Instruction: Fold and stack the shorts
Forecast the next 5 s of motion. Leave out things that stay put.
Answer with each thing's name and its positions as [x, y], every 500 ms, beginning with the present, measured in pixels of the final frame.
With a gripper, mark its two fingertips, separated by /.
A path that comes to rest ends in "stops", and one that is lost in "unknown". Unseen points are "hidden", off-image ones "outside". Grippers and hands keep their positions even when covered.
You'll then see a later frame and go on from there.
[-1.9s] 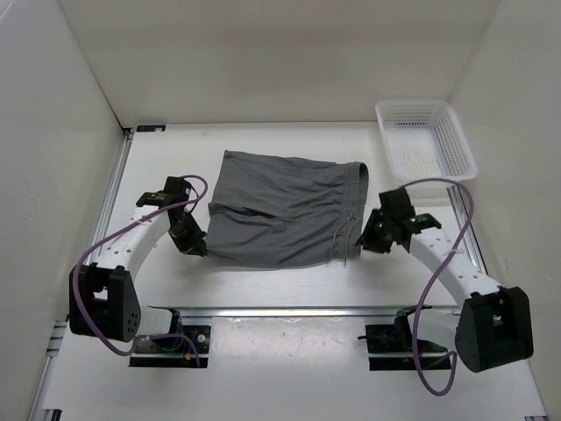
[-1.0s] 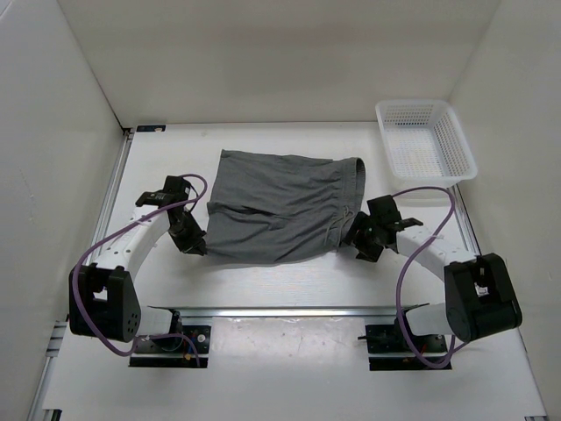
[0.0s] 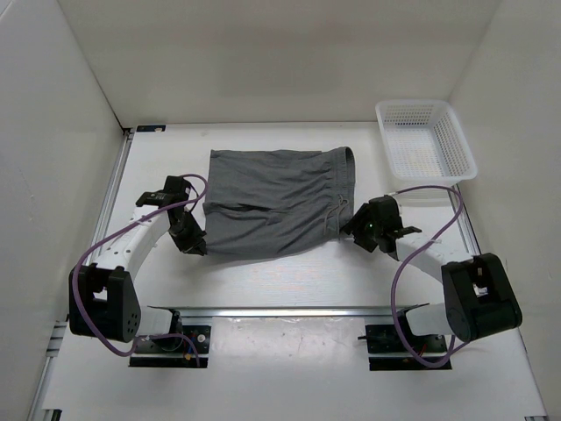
grey shorts: [276, 202] [275, 201] [271, 197] [277, 188] [289, 171] [292, 148] [285, 137] [285, 164] [285, 191] [289, 193] [294, 189]
robot's left gripper: [204, 252]/[204, 252] [204, 252]/[204, 252] [204, 252]/[204, 252] [199, 193]/[199, 193] [204, 251]/[204, 251] [200, 173]/[200, 173] [178, 144]/[178, 144] [196, 252]/[196, 252] [198, 193]/[198, 193] [215, 141]/[230, 131] [198, 192]/[218, 181]
robot's right gripper: [342, 229]/[355, 239] [338, 224]/[351, 234] [341, 219]/[341, 219] [356, 175]/[356, 175] [366, 265]/[366, 265] [370, 180]/[370, 180] [374, 152]/[374, 152] [369, 256]/[369, 256] [373, 239]/[373, 239] [368, 168]/[391, 184] [365, 221]/[388, 237]

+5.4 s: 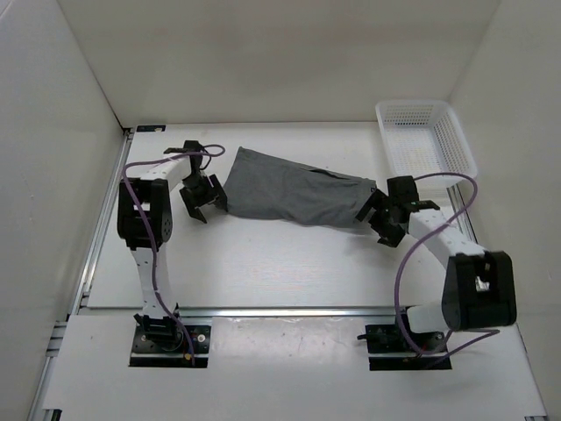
grey shorts: [295, 189] [288, 187] [265, 195] [256, 197] [249, 191] [248, 189] [248, 190] [255, 205] [264, 222] [265, 225] [265, 219]
robot's left gripper: [207, 221]/[226, 210] [218, 206]/[218, 206] [187, 215]/[187, 215] [183, 222]/[183, 222] [180, 223]/[180, 222] [180, 222]/[180, 222] [180, 222]/[180, 222] [180, 226]/[180, 226] [183, 236]/[183, 236] stops
robot's right gripper: [356, 222]/[378, 239] [352, 209]/[372, 225] [343, 209]/[365, 225] [323, 198]/[338, 206] [322, 184]/[327, 186] [316, 182]/[338, 191] [303, 151]/[324, 156] [320, 190]/[320, 190] [336, 216]/[349, 219] [337, 211]/[337, 211] [341, 190]/[341, 190]

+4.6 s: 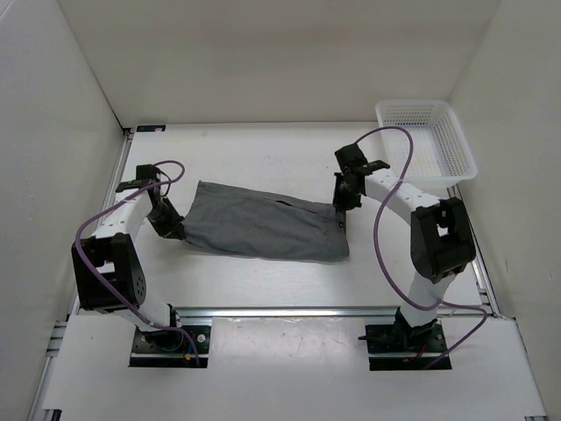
grey shorts: [265, 225] [265, 218] [264, 218] [263, 218] [265, 219] [279, 214] [305, 214] [312, 232] [312, 232] [295, 222] [295, 222]
robot's left gripper: [183, 237]/[183, 237] [183, 235]/[183, 235] [182, 237]/[185, 235] [172, 243]/[195, 226] [192, 240]/[193, 239] [204, 187]/[205, 187] [329, 224]/[333, 226] [282, 202]/[307, 204] [276, 204]/[301, 206] [275, 202]/[277, 202] [266, 204]/[280, 203]
robot's right gripper: [338, 209]/[338, 209] [341, 191]/[341, 191] [331, 187]/[350, 190] [336, 183]/[360, 189] [341, 192]/[366, 198] [351, 193]/[378, 200] [393, 207]/[421, 222] [390, 221]/[418, 234] [343, 214]/[365, 221] [333, 201]/[343, 203] [321, 194]/[334, 196]

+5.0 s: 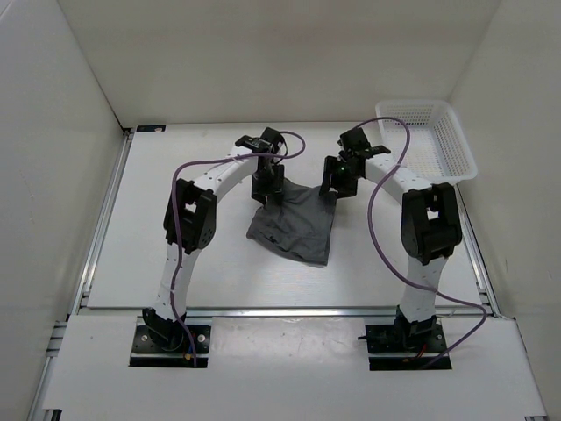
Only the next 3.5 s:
grey shorts: [295, 222] [292, 219] [294, 202] [294, 202] [293, 204] [289, 201] stops
robot's left gripper: [266, 204]/[280, 203] [261, 206]/[274, 204] [256, 194]/[271, 190] [252, 184]/[261, 181] [264, 181]/[264, 181] [252, 176]/[273, 169] [248, 180]/[248, 180] [252, 215]/[252, 215]
robot's right gripper: [320, 194]/[336, 197] [326, 192]/[326, 192] [319, 164]/[322, 165] [328, 170]/[332, 171] [311, 176]/[311, 176] [315, 169]/[324, 172] [321, 182]/[321, 182] [317, 200]/[319, 201]

